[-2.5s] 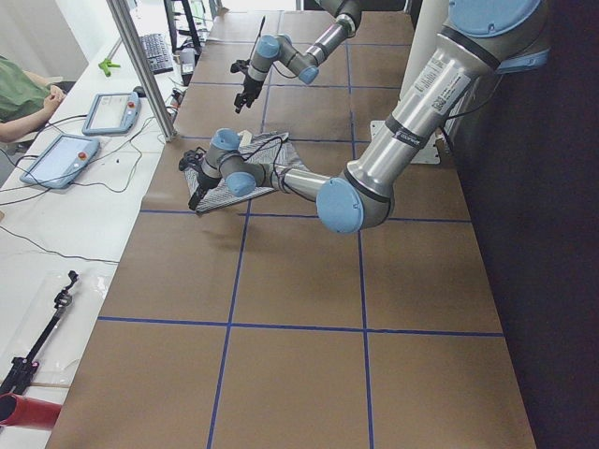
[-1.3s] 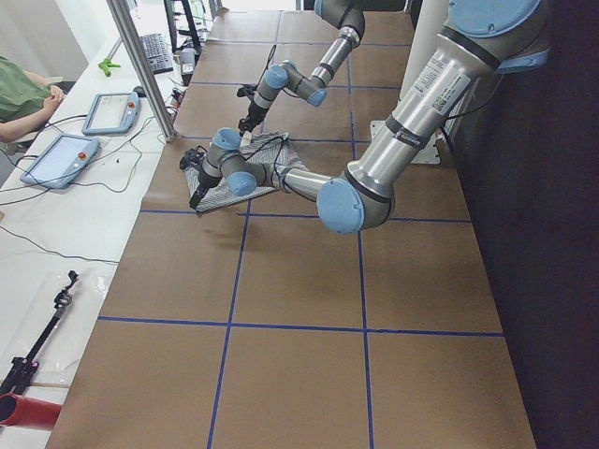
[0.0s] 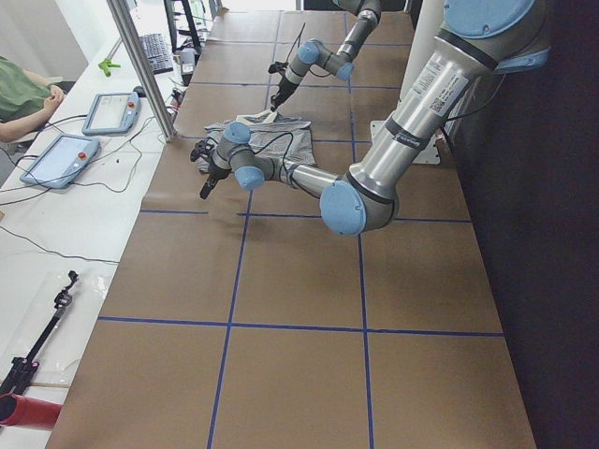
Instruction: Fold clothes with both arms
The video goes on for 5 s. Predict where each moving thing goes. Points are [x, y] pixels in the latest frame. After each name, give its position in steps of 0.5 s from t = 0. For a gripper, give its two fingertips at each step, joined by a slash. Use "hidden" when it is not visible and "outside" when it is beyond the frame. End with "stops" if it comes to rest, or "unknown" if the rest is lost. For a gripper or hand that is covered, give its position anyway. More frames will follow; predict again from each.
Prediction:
robot's left gripper: [203, 198]/[214, 182] [208, 193]/[218, 178] [216, 189]/[226, 173] [253, 176]/[260, 157] [301, 165]/[299, 149] [313, 165]/[310, 153] [314, 165]/[311, 154] [314, 165]/[312, 155] [315, 164]/[312, 156] [320, 161]/[319, 158] [320, 158]/[320, 157]
robot's right gripper: [271, 111]/[272, 111] [281, 108]/[283, 107] [289, 100]/[294, 94] [301, 97]/[307, 92] stops

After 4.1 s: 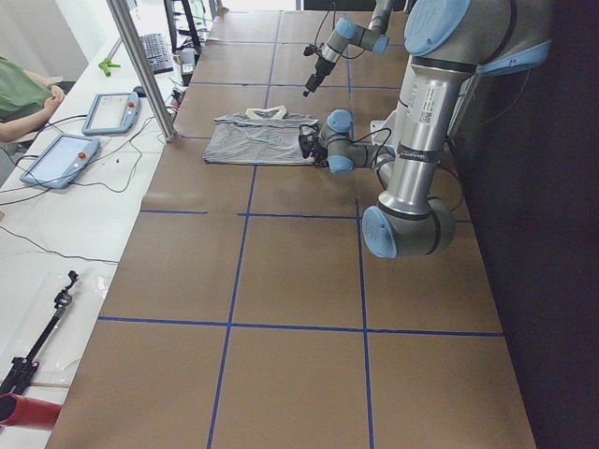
robot's right gripper: [304, 96]/[311, 92] [304, 96]/[311, 92] [304, 96]/[311, 92] [304, 97]/[311, 93] [304, 97]/[311, 93] [304, 96]/[311, 92] [305, 97]/[312, 93] [308, 104]/[315, 101] [309, 115]/[317, 109] [309, 119]/[316, 112] [308, 121]/[313, 113]

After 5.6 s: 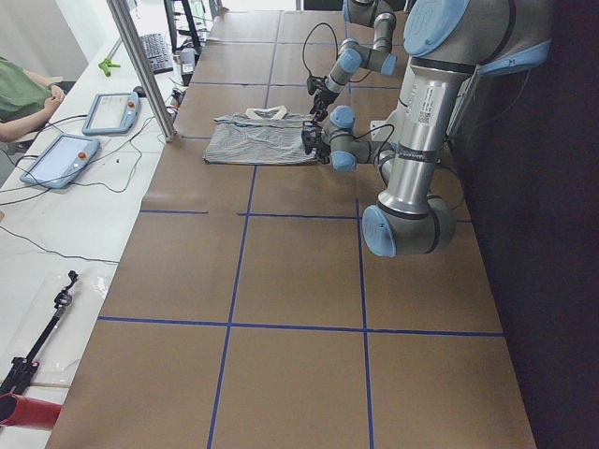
robot's right gripper: [312, 123]/[311, 114] [312, 123]/[309, 115] [312, 124]/[310, 117] [314, 125]/[311, 119] [313, 124]/[311, 119] [309, 117]/[309, 117] [310, 110]/[310, 110] [314, 112]/[313, 110] [312, 112]/[313, 101] [303, 113]/[308, 103] [302, 118]/[309, 110]

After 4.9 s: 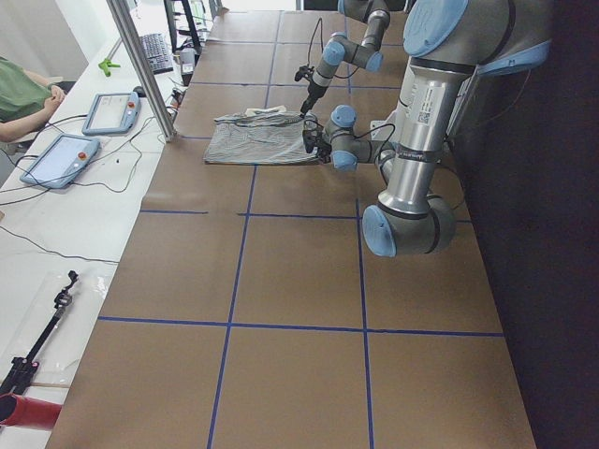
striped shirt with cream collar: [263, 138] [263, 138] [263, 138] [263, 138] [263, 138] [264, 138] [265, 136] [285, 131] [293, 131] [295, 135] [296, 137]
robot's left gripper: [318, 157]/[318, 156] [318, 157]/[317, 157] [318, 157]/[318, 156] [318, 157]/[318, 156] [318, 157]/[318, 156] [318, 157]/[318, 156] [318, 154]/[318, 153] [331, 128]/[331, 128] [342, 110]/[342, 110] [314, 120]/[314, 119] [286, 134]/[286, 133]
robot's right gripper: [302, 117]/[309, 109] [303, 120]/[310, 111] [305, 120]/[311, 112] [306, 120]/[312, 112] [307, 120]/[312, 114] [309, 118]/[310, 117] [308, 116]/[308, 116] [317, 95]/[317, 94] [330, 79]/[330, 79] [307, 93]/[308, 92] [281, 108]/[281, 107]

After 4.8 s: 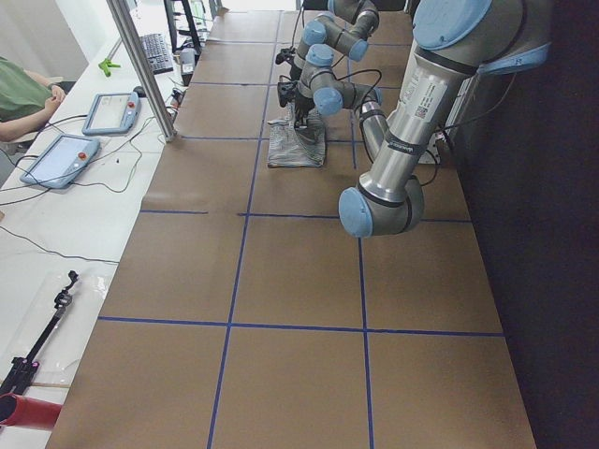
robot's left gripper: [297, 127]/[297, 127] [275, 144]/[275, 144] [267, 155]/[267, 155] [257, 162]/[260, 150] [251, 166]/[259, 149] [252, 166]/[259, 149] [252, 165]/[259, 147] [253, 164]/[260, 146] [252, 165]/[262, 148] [217, 192]/[237, 178] [226, 258]/[245, 235]
robot's right gripper: [290, 101]/[290, 100] [276, 114]/[276, 114] [274, 117]/[275, 116] [270, 115]/[275, 108] [280, 123]/[285, 110] [286, 130]/[288, 116] [268, 122]/[271, 107] [252, 110]/[256, 96] [249, 82]/[252, 70] [264, 35]/[262, 24] [293, 14]/[292, 4]

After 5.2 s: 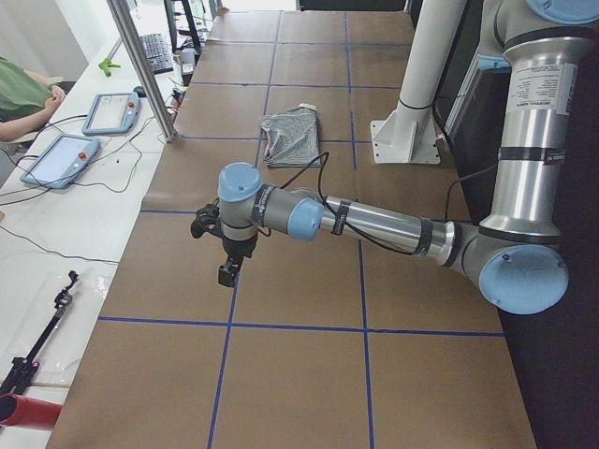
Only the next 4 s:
robot's left gripper: [231, 283]/[248, 257] [263, 312]/[275, 280] [274, 322]/[285, 289] [271, 321]/[283, 288] [267, 323]/[279, 291] stops
robot's right gripper: [302, 12]/[301, 3] [315, 12]/[314, 4] stops

